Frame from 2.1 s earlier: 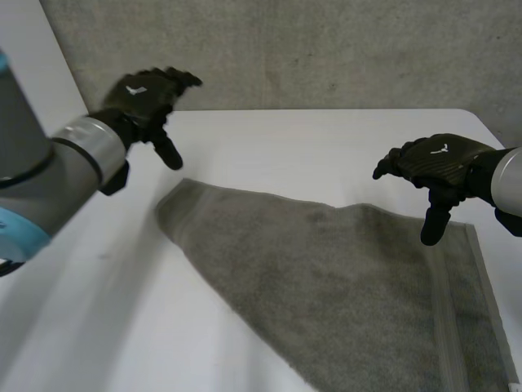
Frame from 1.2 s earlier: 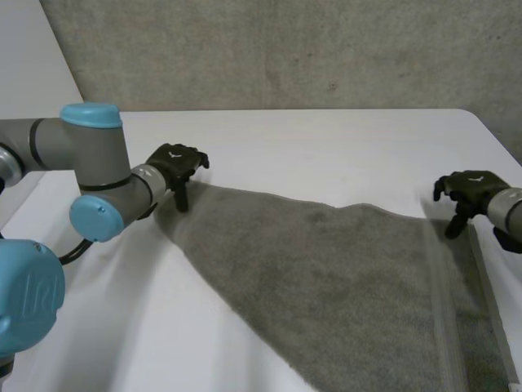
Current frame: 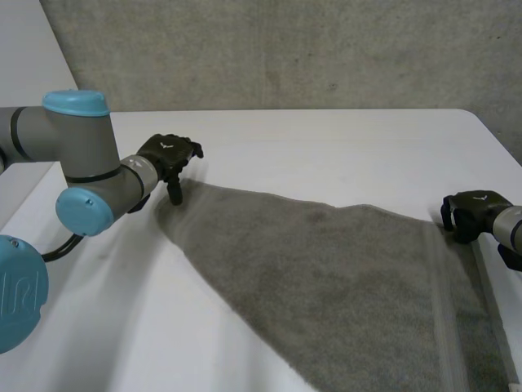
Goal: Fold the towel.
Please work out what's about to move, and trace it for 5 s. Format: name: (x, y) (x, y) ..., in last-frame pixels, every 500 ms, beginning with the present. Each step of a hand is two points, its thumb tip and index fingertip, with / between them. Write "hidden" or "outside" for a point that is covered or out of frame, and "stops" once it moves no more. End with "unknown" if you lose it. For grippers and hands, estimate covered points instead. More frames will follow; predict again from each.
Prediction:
grey towel: (355, 283) (356, 282) (359, 279) (360, 276) (359, 277) (358, 280) (358, 281) (358, 282) (357, 282) (333, 243) (293, 180)
left hand: (177, 203)/(201, 156) (176, 204)/(201, 158) (179, 207)/(204, 159) (188, 208)/(212, 161) (190, 207)/(207, 180) (183, 216)/(199, 197) (172, 210)/(188, 193) (166, 209)/(182, 189) (163, 205)/(176, 193) (159, 200)/(170, 188) (156, 198)/(164, 184)
right hand: (458, 238)/(449, 228) (462, 241)/(453, 220) (463, 212)/(455, 202) (440, 193)/(433, 183) (433, 197)/(426, 188) (428, 207)/(422, 198) (428, 211)/(422, 202) (427, 215)/(420, 207) (424, 214)/(418, 205) (419, 204)/(411, 194) (412, 192)/(402, 181)

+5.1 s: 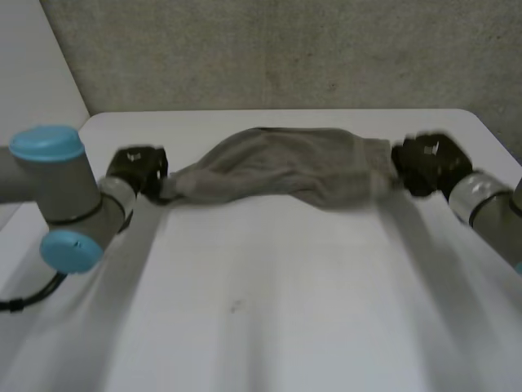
grey towel: (285, 167) (286, 188) (287, 205) (289, 204) (292, 208) (292, 226) (288, 72) (283, 189) (301, 239) (312, 249) (312, 241)
left hand: (155, 198)/(162, 184) (157, 218)/(175, 192) (158, 235)/(182, 203) (155, 229)/(168, 212) (133, 188)/(148, 168) (107, 149)/(123, 127) outside (133, 210)/(148, 195) (92, 263)/(124, 240) (124, 232)/(149, 212) (148, 211)/(175, 172)
right hand: (411, 189)/(400, 178) (425, 232)/(412, 219) (437, 267)/(422, 253) (446, 253)/(431, 239) (463, 194)/(447, 181) (465, 159)/(448, 146) outside (439, 230)/(421, 215) (503, 277)/(479, 261) (485, 237)/(464, 220) (475, 206)/(452, 168)

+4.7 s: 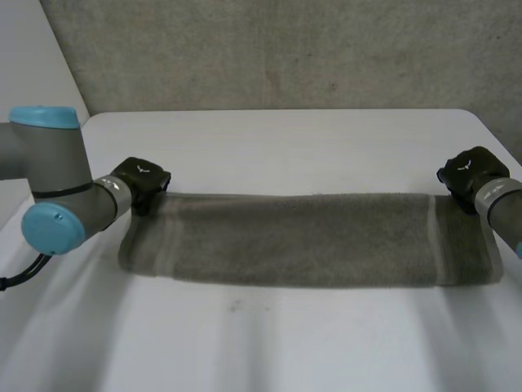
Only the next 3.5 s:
grey towel: (313, 239) (311, 242) (309, 241) (326, 244) (330, 249) (287, 255) stops
left hand: (141, 212)/(160, 195) (153, 211)/(185, 157) (160, 225)/(189, 161) (163, 236)/(191, 168) (159, 235)/(187, 165) (155, 232)/(184, 161) (196, 232)/(229, 158) (221, 287)/(245, 218)
right hand: (467, 210)/(452, 193) (480, 204)/(452, 152) (484, 252)/(466, 222) (508, 267)/(495, 246) (446, 222)/(429, 197) (217, 304)/(192, 283) (307, 250)/(269, 183) (383, 288)/(364, 260)

